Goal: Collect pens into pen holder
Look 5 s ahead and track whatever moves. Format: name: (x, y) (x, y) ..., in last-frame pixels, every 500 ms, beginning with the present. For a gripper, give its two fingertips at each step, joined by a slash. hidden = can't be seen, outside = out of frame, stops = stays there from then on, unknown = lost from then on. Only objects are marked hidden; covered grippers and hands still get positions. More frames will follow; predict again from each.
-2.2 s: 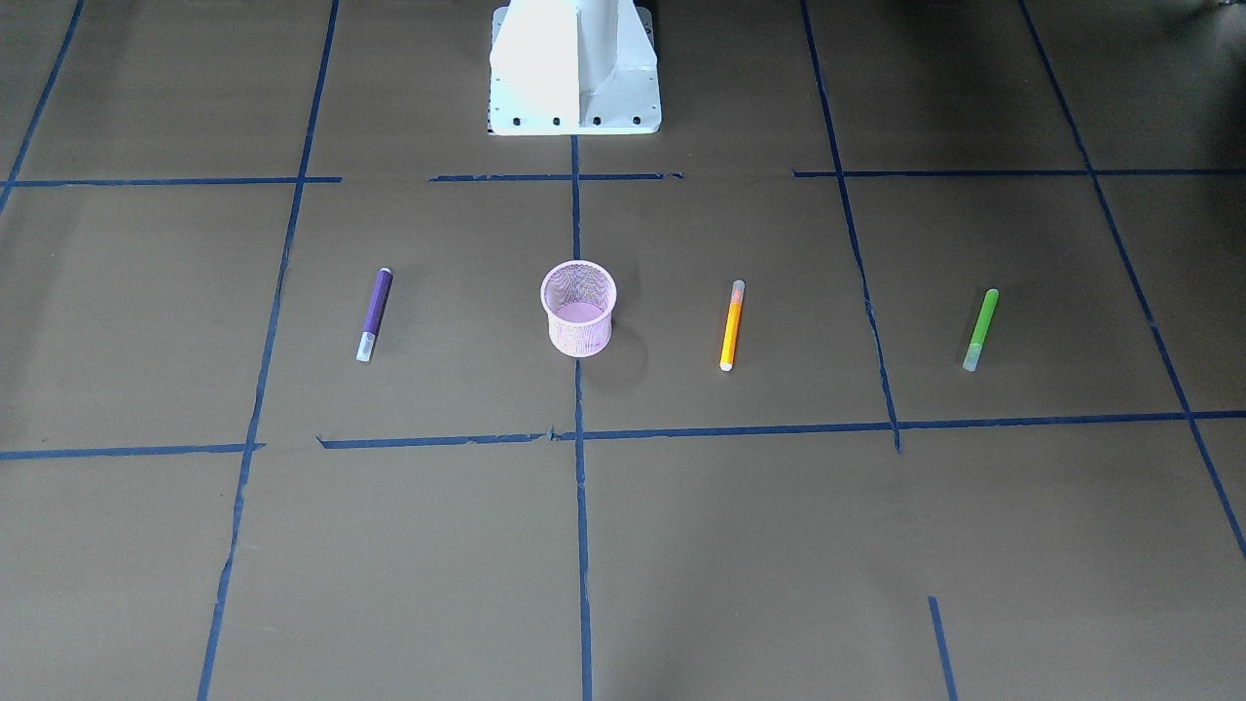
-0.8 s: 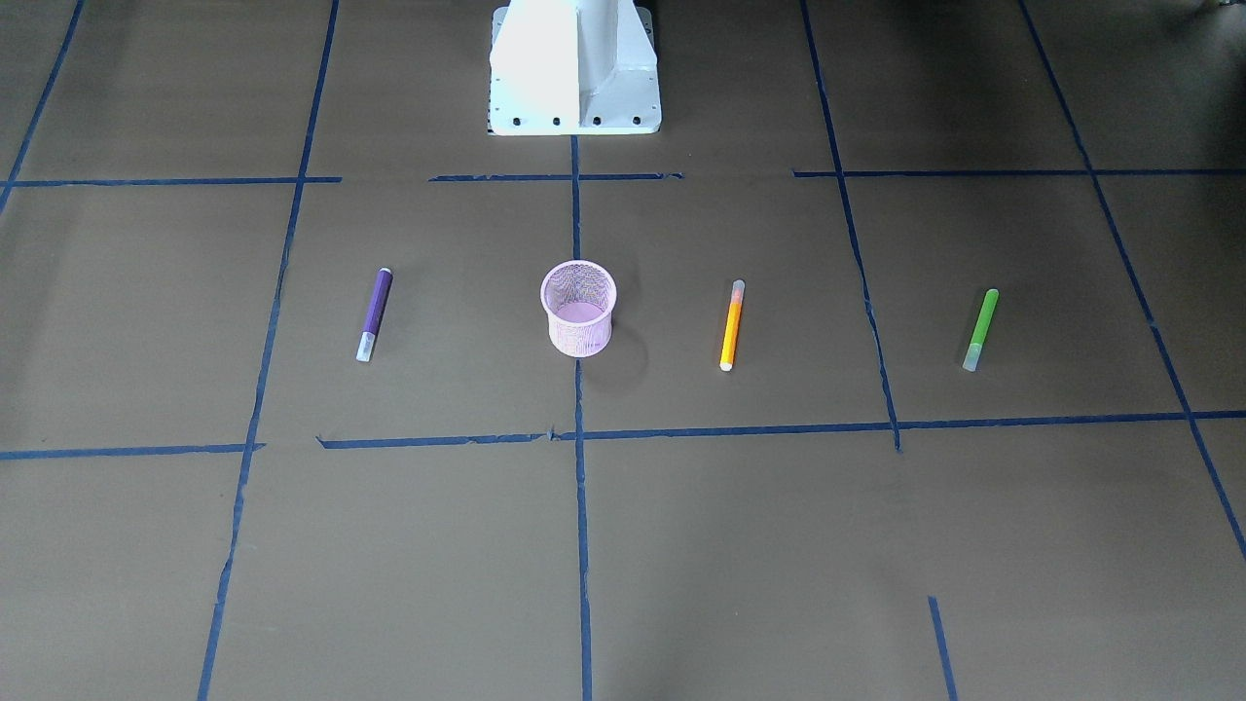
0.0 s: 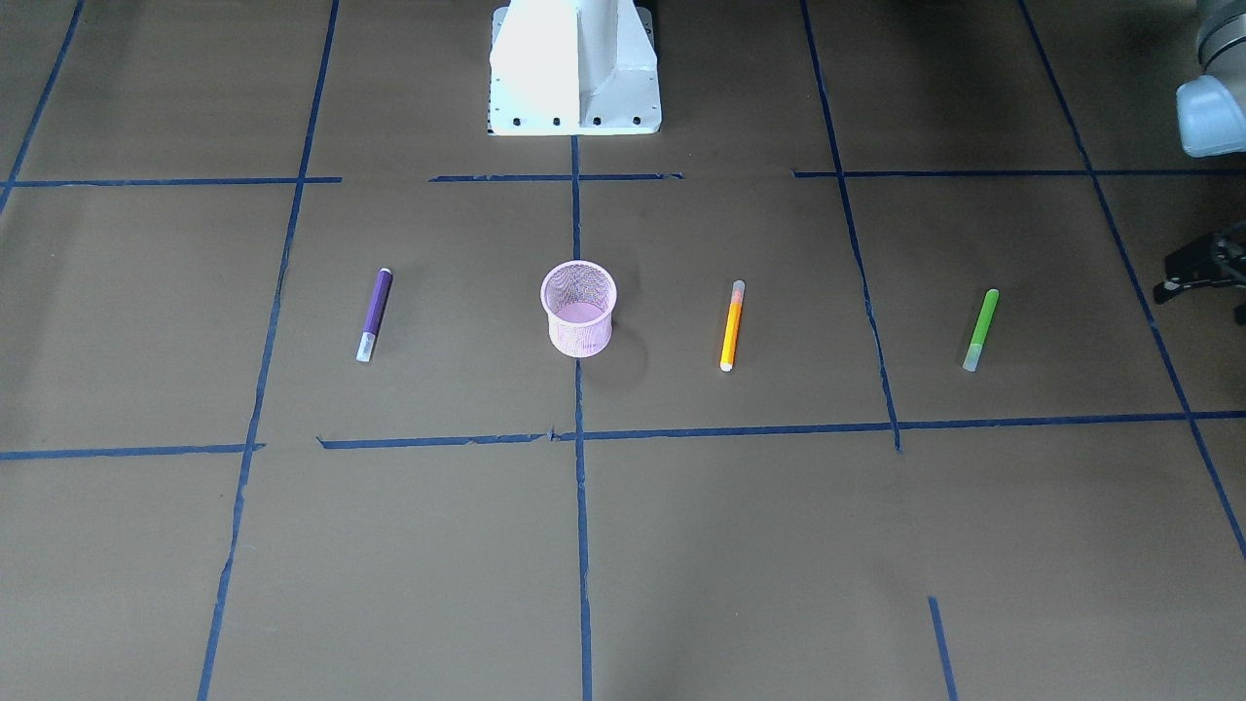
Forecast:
green marker pen: (981, 329) (981, 329) (981, 329) (981, 329) (981, 329) (981, 329) (981, 329) (976, 330) (958, 335) (940, 340) (819, 314)
robot's left gripper: (1234, 317)/(1160, 298) (1158, 342)/(1086, 308) (1068, 340)/(1005, 304) (1014, 354)/(956, 318) (1020, 368)/(960, 336) (1009, 364)/(951, 332) (995, 359)/(949, 334) (978, 348)/(967, 343) (969, 334)/(958, 328) (927, 355)/(916, 348) (808, 369)/(796, 360)

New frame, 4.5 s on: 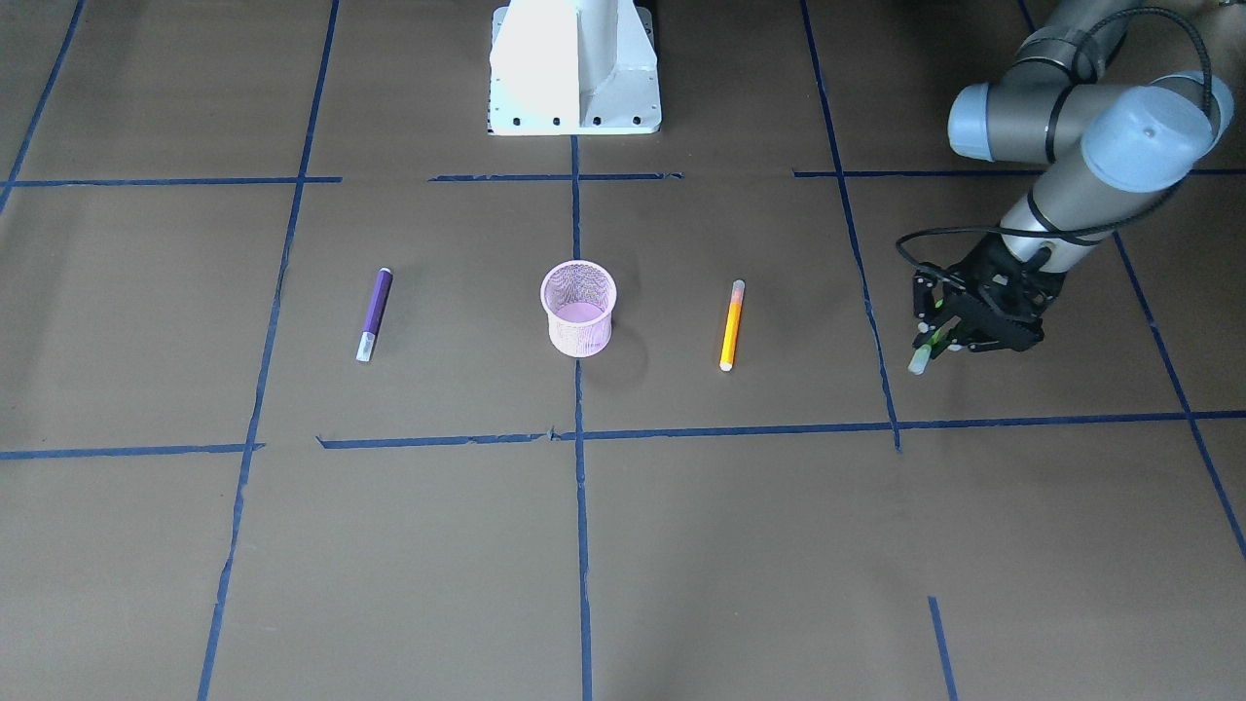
green marker pen: (938, 341) (809, 312) (681, 283) (588, 264) (578, 269) (567, 274) (573, 282) (578, 292) (577, 305) stops
robot's left gripper: (920, 359)/(909, 351) (798, 366)/(787, 356) (641, 294)/(630, 283) (575, 263)/(565, 252) (576, 289)/(567, 277) (565, 272)/(556, 261) (573, 284)/(565, 274) (581, 289)/(570, 277) (602, 302)/(560, 255) (606, 300)/(551, 241) (631, 311)/(566, 249)

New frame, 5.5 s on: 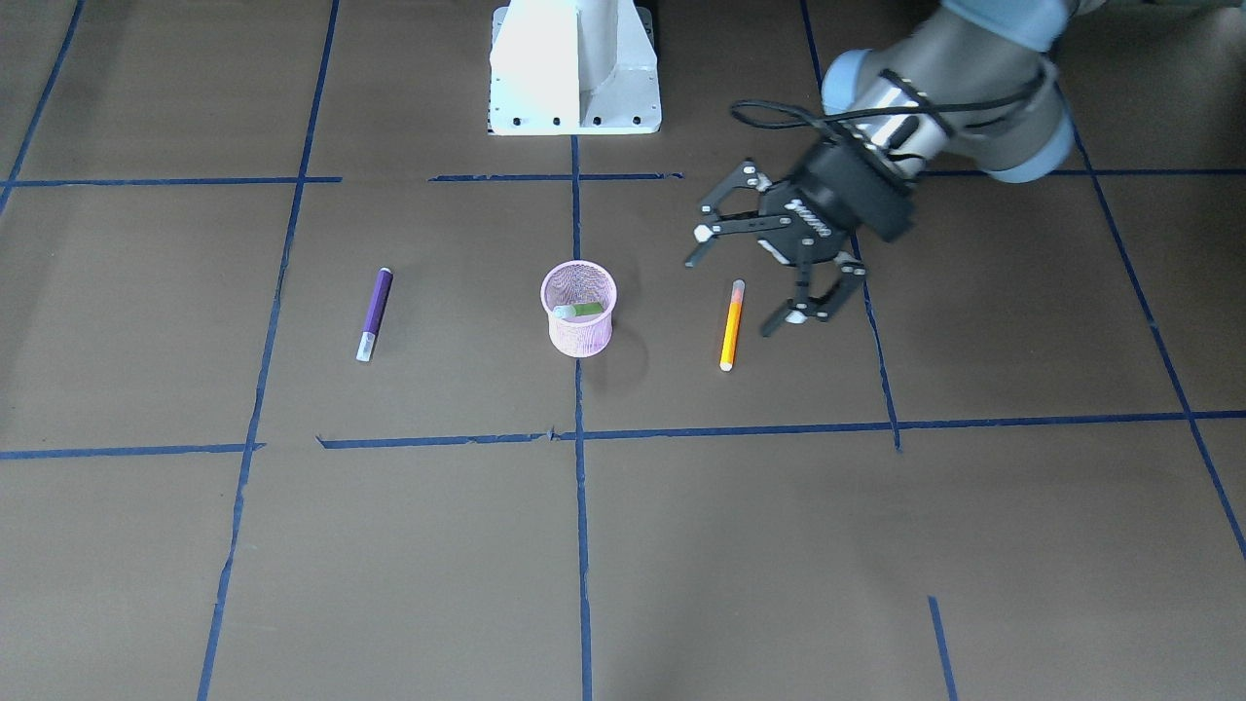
robot's left gripper: (807, 332)/(738, 268) (929, 323)/(860, 257) (937, 322)/(868, 257) (938, 322)/(869, 257) (937, 321)/(868, 255) (937, 321)/(869, 256) (938, 322)/(869, 256) (937, 321)/(869, 256) (938, 321)/(869, 256) (951, 332)/(883, 269) (985, 351)/(916, 299)
robot's right gripper: outside outside outside outside outside outside outside outside (48, 349)/(33, 361) (317, 341)/(304, 354) (465, 295)/(454, 308)

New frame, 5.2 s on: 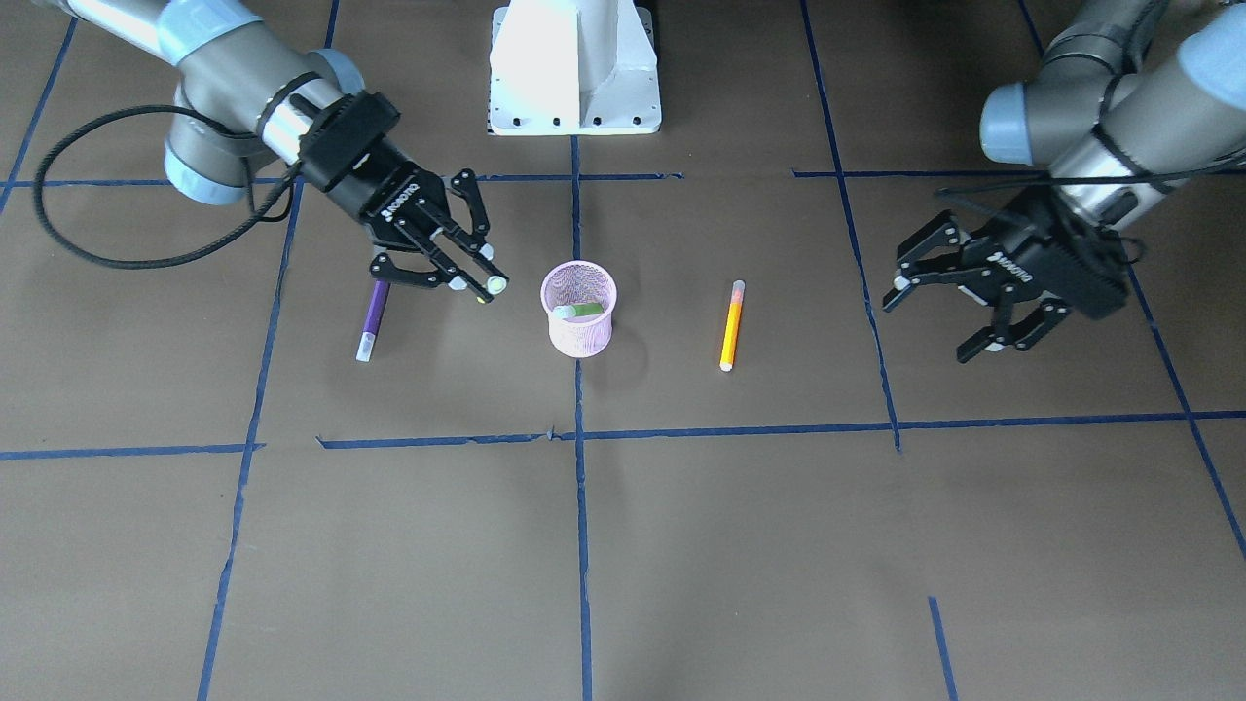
yellow marker pen: (491, 288) (534, 288) (578, 288) (582, 295) (570, 303) (575, 305) stops
robot's left gripper: (952, 357)/(883, 310) (859, 368)/(790, 331) (849, 369)/(781, 332) (849, 369)/(781, 332) (849, 369)/(781, 333) (825, 366)/(757, 330) (792, 361)/(726, 334) (773, 366)/(709, 345) (762, 359)/(699, 338) (758, 360)/(702, 341) (739, 358)/(716, 350)
robot's right gripper: (509, 286)/(498, 298) (574, 285)/(562, 296) (613, 283)/(603, 294) (618, 284)/(605, 296) (630, 264)/(589, 306) (619, 264)/(556, 315) (550, 271)/(473, 305) (478, 306)/(394, 333) (435, 314)/(348, 344) stops

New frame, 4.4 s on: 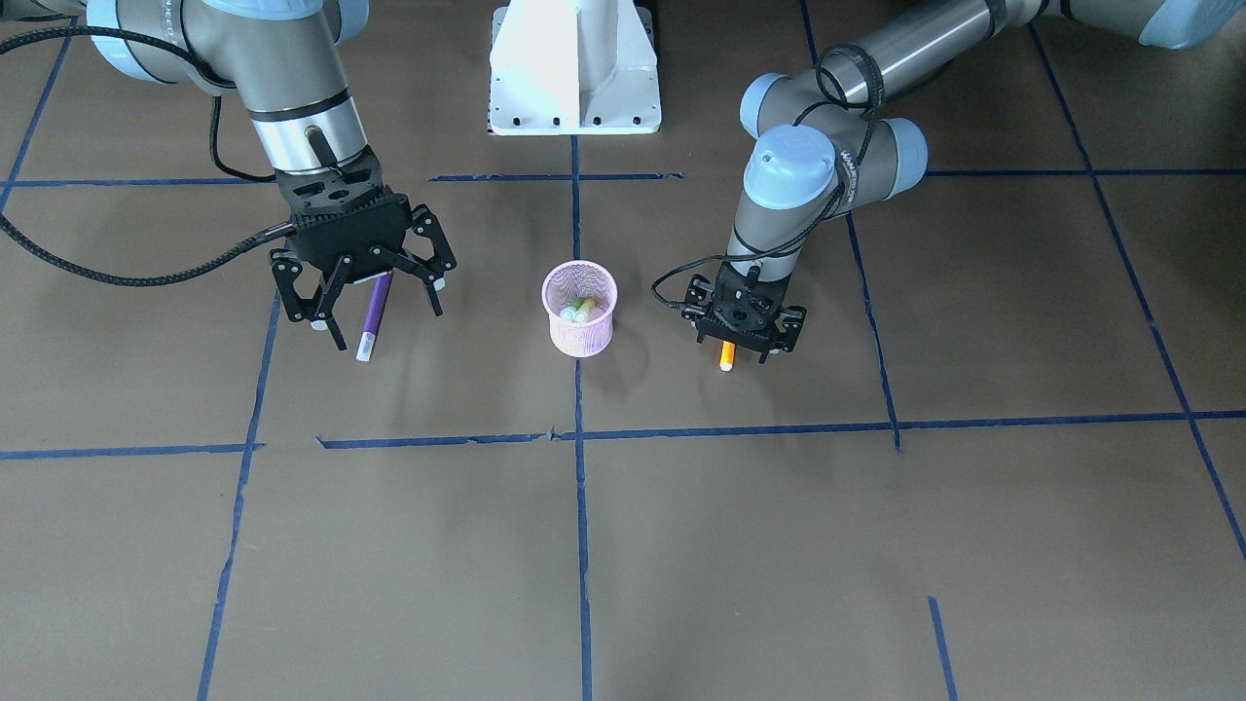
orange marker pen: (732, 325) (732, 325) (726, 333) (720, 341) (704, 340) (661, 317) (619, 295) (588, 283) (586, 299) stops
robot's left gripper: (761, 359)/(700, 339) (743, 359)/(713, 348) (732, 355)/(720, 351) (731, 359)/(718, 355) (701, 374)/(687, 366) (647, 341)/(634, 330) (608, 295)/(598, 284) (583, 283)/(573, 272) (576, 287)/(565, 275) (604, 300)/(550, 244) (607, 299)/(541, 240)
robot's right gripper: (433, 313)/(346, 345) (435, 312)/(348, 344) (435, 311)/(349, 343) (435, 312)/(348, 345) (431, 316)/(345, 350) (429, 317)/(343, 351) (429, 317)/(344, 351) (430, 317)/(345, 351) (430, 317)/(345, 351) (430, 317)/(345, 351) (408, 322)/(325, 354)

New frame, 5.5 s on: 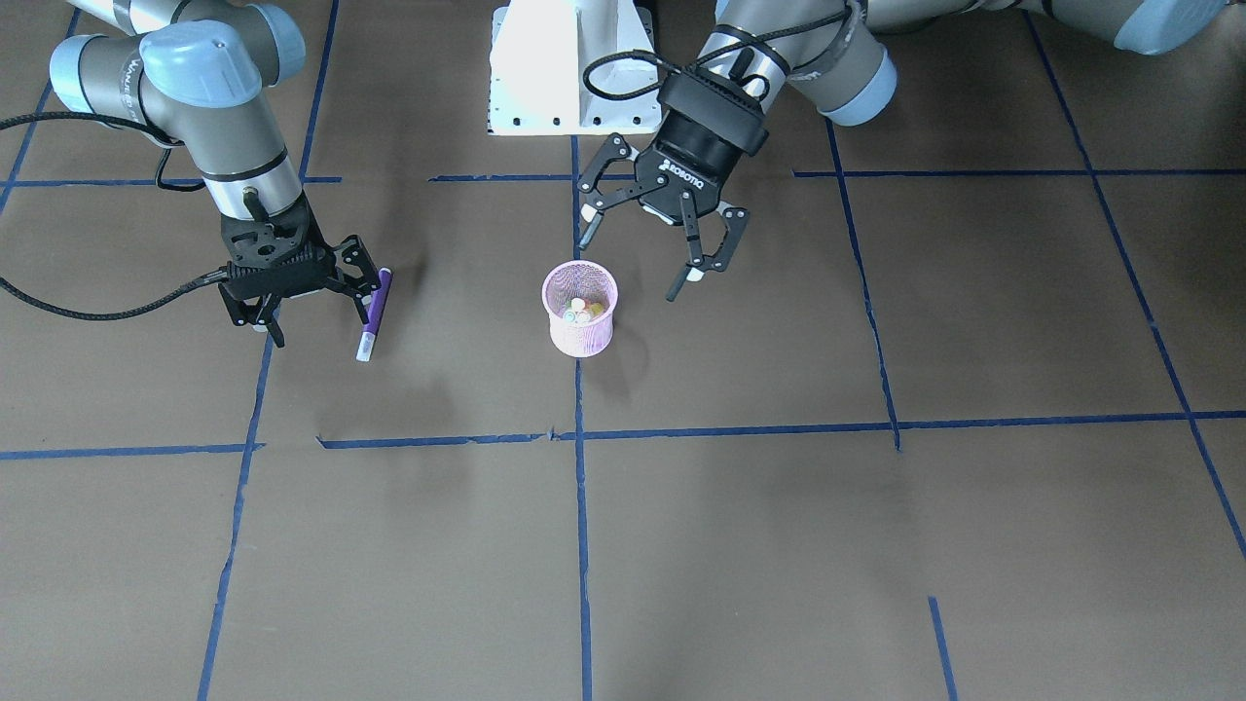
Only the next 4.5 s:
robot's left gripper: (660, 298)/(579, 250) (767, 312)/(687, 276) (803, 315)/(724, 280) (812, 317)/(734, 283) stops
robot's right gripper: (363, 323)/(285, 344) (363, 321)/(290, 331) (408, 314)/(339, 322) (398, 329)/(331, 334) (388, 335)/(327, 338) (385, 338)/(338, 341) (391, 338)/(343, 341) (390, 337)/(350, 340) (377, 336)/(364, 337) (382, 330)/(370, 332)

